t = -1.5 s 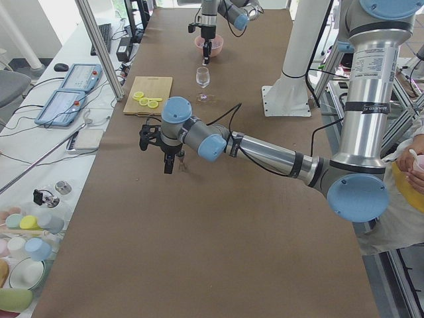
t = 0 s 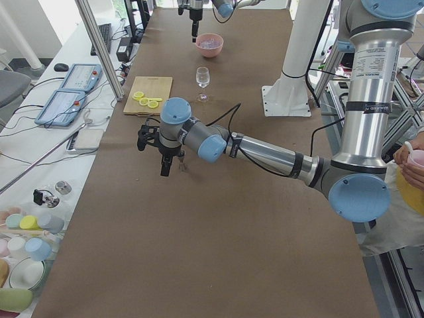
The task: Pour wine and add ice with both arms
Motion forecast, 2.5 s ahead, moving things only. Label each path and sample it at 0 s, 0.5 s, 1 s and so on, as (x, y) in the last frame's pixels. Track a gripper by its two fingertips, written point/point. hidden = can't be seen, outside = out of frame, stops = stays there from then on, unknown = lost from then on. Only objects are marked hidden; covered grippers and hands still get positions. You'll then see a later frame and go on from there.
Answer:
robot's left gripper: (165, 179)/(170, 159) (171, 204)/(177, 183) (176, 222)/(180, 201) (177, 220)/(182, 199) (183, 211)/(188, 189) (178, 206)/(184, 184)
robot's right gripper: (190, 38)/(191, 32) (197, 17)/(195, 11) (208, 8)/(206, 2) outside outside outside

